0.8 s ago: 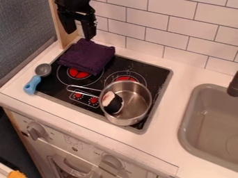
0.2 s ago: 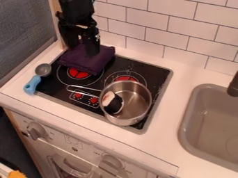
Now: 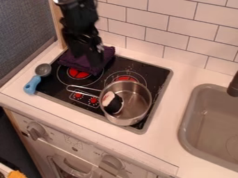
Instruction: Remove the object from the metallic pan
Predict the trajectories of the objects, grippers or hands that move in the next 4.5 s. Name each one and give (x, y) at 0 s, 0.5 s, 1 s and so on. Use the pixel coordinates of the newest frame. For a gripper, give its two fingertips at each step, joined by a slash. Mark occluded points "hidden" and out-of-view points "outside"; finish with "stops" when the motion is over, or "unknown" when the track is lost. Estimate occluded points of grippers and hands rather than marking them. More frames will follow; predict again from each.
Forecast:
toy sushi roll: (112, 102) (112, 102) (117, 106) (130, 82) (143, 58) (147, 54) (145, 63) (143, 73) (141, 78) (142, 78)
black robot gripper: (76, 56)/(96, 66) (100, 87)/(114, 105) (111, 100)/(126, 115) (125, 77)/(138, 89) (139, 54)/(149, 62) (141, 47)/(152, 54) (134, 51)/(150, 59) (128, 55)/(148, 63) (124, 57)/(147, 66) (124, 57)/(146, 66)

